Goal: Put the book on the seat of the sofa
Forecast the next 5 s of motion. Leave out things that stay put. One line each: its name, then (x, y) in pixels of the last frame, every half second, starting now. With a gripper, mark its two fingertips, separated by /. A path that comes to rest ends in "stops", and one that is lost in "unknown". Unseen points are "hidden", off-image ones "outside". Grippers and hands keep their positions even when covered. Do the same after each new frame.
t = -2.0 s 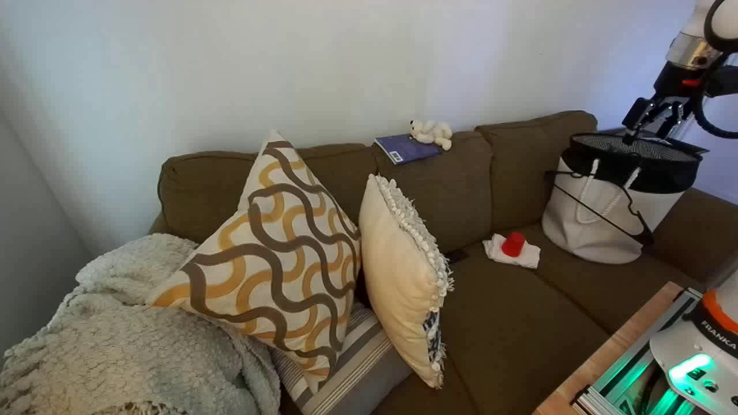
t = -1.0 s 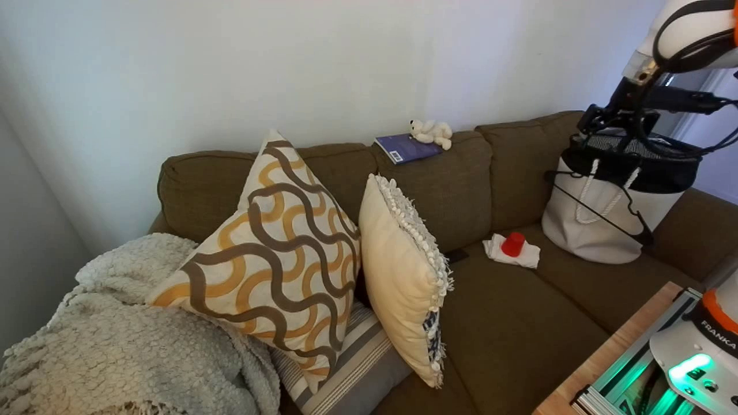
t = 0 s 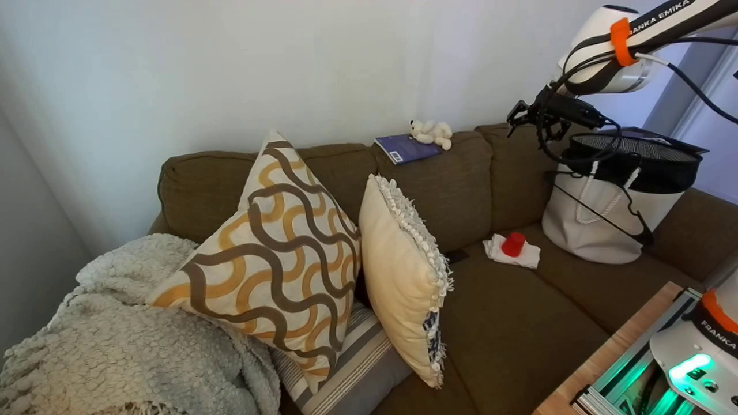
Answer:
gripper: (538, 148)/(510, 137) (528, 145)/(502, 132) (481, 169)/(462, 152) (461, 169)/(445, 151) (444, 168)/(437, 145) (437, 158)/(433, 134) (435, 163)/(431, 140) (435, 163)/(431, 140) (435, 163)/(431, 140) (435, 163)/(431, 140) (429, 161)/(425, 137)

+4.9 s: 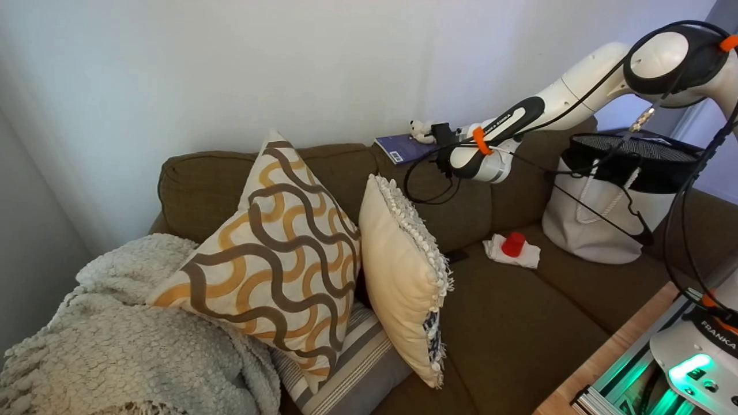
purple book: (407, 148) (407, 148) (407, 148) (407, 148) (406, 145) (406, 141) (407, 141) (420, 117) (444, 154) (482, 174) (493, 180)
gripper: (430, 161)/(426, 137) (430, 163)/(427, 140) (427, 164)/(426, 142) (417, 160)/(415, 139) (409, 153)/(408, 143) (410, 144)/(409, 141) (416, 141)/(417, 137) (425, 120)/(426, 116) (453, 154)/(453, 151) (503, 178)/(502, 174) (502, 176)/(501, 172)

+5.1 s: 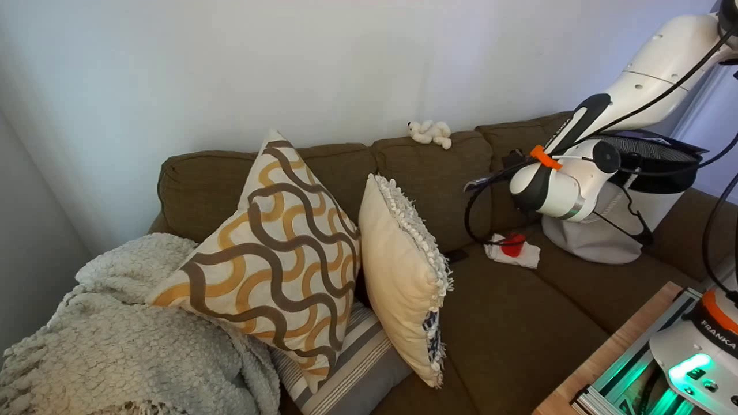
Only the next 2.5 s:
purple book: (492, 180) (474, 212) (477, 257) (483, 277) (489, 298) (492, 311)
gripper: (503, 176)/(502, 172) (482, 208)/(480, 204) (488, 255)/(486, 252) (495, 272)/(492, 269) (499, 272)/(491, 266) (512, 248)/(493, 235)

